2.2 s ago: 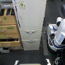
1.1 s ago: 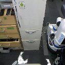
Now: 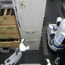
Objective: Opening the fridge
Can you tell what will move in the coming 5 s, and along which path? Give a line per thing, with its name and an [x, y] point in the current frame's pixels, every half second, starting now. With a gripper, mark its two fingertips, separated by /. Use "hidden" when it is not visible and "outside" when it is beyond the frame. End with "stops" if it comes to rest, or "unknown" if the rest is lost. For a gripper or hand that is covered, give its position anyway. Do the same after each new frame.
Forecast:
robot's right gripper: [25, 40]/[28, 44] [24, 37]/[28, 41] [23, 34]/[27, 37] [21, 29]/[25, 31] [20, 25]/[25, 26] [17, 22]/[22, 23] [15, 20]/[20, 21] [14, 19]/[19, 19] [16, 19]/[19, 19] [17, 19]/[18, 19] [17, 20]/[18, 20]

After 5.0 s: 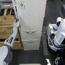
white fridge door: [30, 14] [29, 15] [29, 19] [32, 22] [36, 24] [41, 25] [46, 26] [48, 26] [51, 25] [53, 23] [55, 19]
robot's right gripper: [17, 20]/[18, 20] [17, 22]/[18, 22] [17, 30]/[18, 31] [15, 32]/[16, 32] [9, 47]/[10, 52] [10, 44]/[13, 51] [20, 33]/[24, 36] [24, 27]/[27, 30] [34, 21]/[38, 25] [46, 20]/[49, 24] [62, 22]/outside

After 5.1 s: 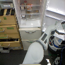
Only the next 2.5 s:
robot's right gripper: [64, 22]/outside [57, 23]/[61, 29] [45, 31]/[48, 37] [38, 37]/[42, 43] [30, 39]/[34, 43] [17, 47]/[21, 48]

